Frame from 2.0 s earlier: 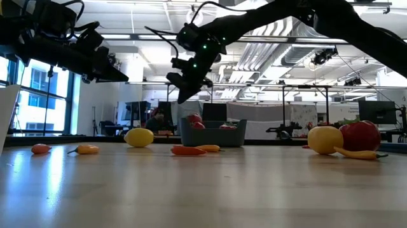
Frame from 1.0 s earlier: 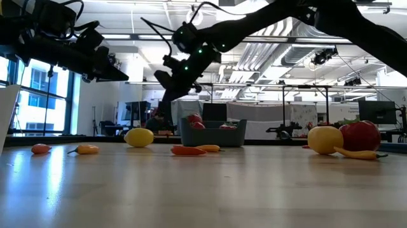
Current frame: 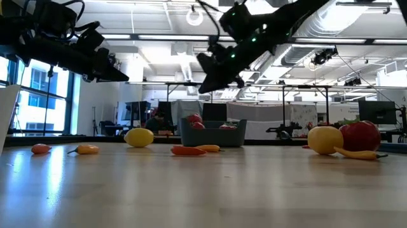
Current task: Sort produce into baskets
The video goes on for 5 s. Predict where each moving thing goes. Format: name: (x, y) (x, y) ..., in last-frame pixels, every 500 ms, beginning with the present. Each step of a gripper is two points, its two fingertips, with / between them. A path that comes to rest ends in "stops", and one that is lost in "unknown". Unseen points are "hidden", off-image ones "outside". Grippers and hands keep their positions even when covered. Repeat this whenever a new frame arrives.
yellow mango: (325, 140) (325, 140) (325, 140) (325, 140) (325, 140) (325, 140) (325, 140) (347, 140) stops
large red tomato with green leaves: (359, 137) (359, 137) (359, 137) (359, 137) (359, 137) (359, 137) (359, 137) (378, 138) (371, 138) stops
robot's right gripper: (200, 92)/(200, 92) (220, 100)/(220, 100) (230, 97)/(230, 97) (256, 106)/(261, 104) (287, 109)/(291, 109) (300, 111)/(309, 109) (302, 127)/(315, 124) (320, 143)/(332, 139) (305, 128)/(306, 128) (320, 106)/(320, 106) (325, 107)/(325, 106)

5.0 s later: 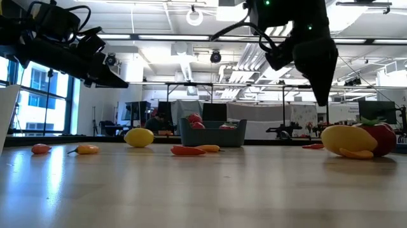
yellow mango: (349, 141) (349, 141) (349, 133) (345, 93) (342, 70) hidden hidden hidden hidden hidden hidden
robot's right gripper: (325, 107)/(325, 106) (323, 119)/(321, 117) (351, 142)/(347, 136) (337, 128)/(334, 126) outside outside outside outside outside (306, 77)/(306, 77) (225, 108)/(227, 110)

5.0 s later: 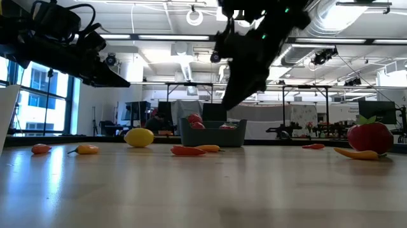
orange chili pepper: (207, 148) (206, 148) (196, 144) (173, 112) (161, 75) (158, 59) (156, 53) (154, 47) (126, 39) (105, 34) hidden
robot's left gripper: (130, 85)/(130, 85) (130, 84)/(130, 84) (130, 84)/(130, 84) (133, 75)/(134, 75) (143, 66)/(142, 60) (154, 60)/(153, 53) (162, 54)/(161, 52) (160, 47)/(160, 47) (142, 40)/(141, 39) (74, 12)/(73, 11) outside
robot's right gripper: (225, 108)/(227, 110) (222, 149)/(225, 148) (220, 152)/(220, 152) (184, 123)/(184, 123) (168, 79)/(168, 79) (166, 71)/(166, 71) (165, 70)/(165, 70) (165, 75)/(166, 76) (165, 85)/(170, 90) (168, 96)/(174, 101) (169, 97)/(174, 102)

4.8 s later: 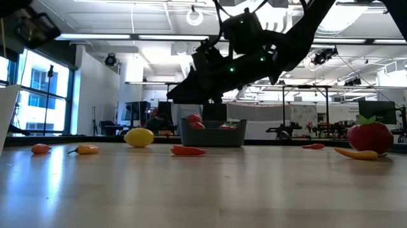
red chili pepper: (188, 151) (188, 151) (188, 151) (188, 151) (188, 151) (171, 126) (160, 109) (159, 106) (155, 95) (54, 65) hidden
robot's left gripper: outside outside outside (67, 39)/(67, 38) (116, 58)/(116, 58) (136, 89)/(129, 84) (150, 104)/(143, 101) (155, 107)/(154, 105) (153, 95)/(152, 95) (68, 70)/(67, 70) outside
robot's right gripper: (169, 97)/(174, 101) (170, 99)/(175, 103) (185, 123)/(189, 126) (200, 149)/(202, 148) (200, 157)/(200, 157) (178, 129)/(178, 129) (170, 114)/(170, 114) (169, 113)/(169, 113) (169, 113)/(171, 116) (171, 117)/(174, 120) (173, 118)/(176, 121)

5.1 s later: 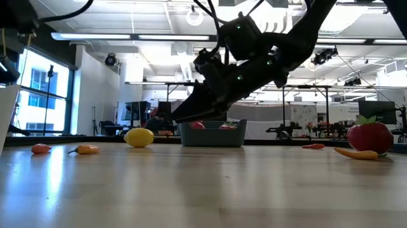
long orange chili pepper: (358, 154) (358, 154) (358, 154) (358, 154) (358, 154) (348, 153) (292, 132) (204, 77) (186, 39) (186, 38) (186, 36)
robot's left gripper: outside outside (5, 71)/outside (122, 75)/(121, 73) (125, 81)/(125, 81) (127, 77)/(127, 77) (136, 70)/(136, 70) (140, 58)/(139, 57) (170, 52)/(169, 47) (189, 47)/(189, 42) (193, 45)/(193, 44)
robot's right gripper: (173, 119)/(177, 122) (177, 124)/(181, 126) (221, 129)/(224, 129) (327, 136)/(323, 137) (351, 144)/(346, 144) (352, 158)/(349, 157) (297, 149)/(297, 149) (187, 52)/(187, 52) (184, 33)/(184, 33) stops

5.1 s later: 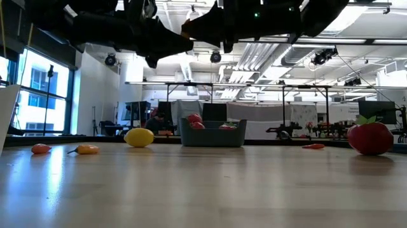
long orange chili pepper: (186, 35) (147, 29) hidden hidden hidden hidden hidden hidden hidden hidden hidden
small red pepper: (41, 149) (41, 149) (41, 149) (41, 149) (41, 149) (41, 149) (41, 149) (41, 149) (33, 148) (49, 133) (25, 57)
robot's left gripper: (193, 45)/(193, 45) (169, 43)/(169, 43) (72, 31)/(71, 31) outside outside outside (47, 82)/(34, 78) (54, 128)/(29, 127) (38, 149)/(19, 150) (44, 144)/(43, 145) (51, 57)/(51, 57)
robot's right gripper: (183, 31)/(185, 34) (189, 23)/(193, 32) (195, 42)/(200, 48) (197, 49)/(201, 54) (197, 51)/(202, 55) (197, 51)/(202, 55) (198, 52)/(202, 56) (199, 57)/(204, 60) stops

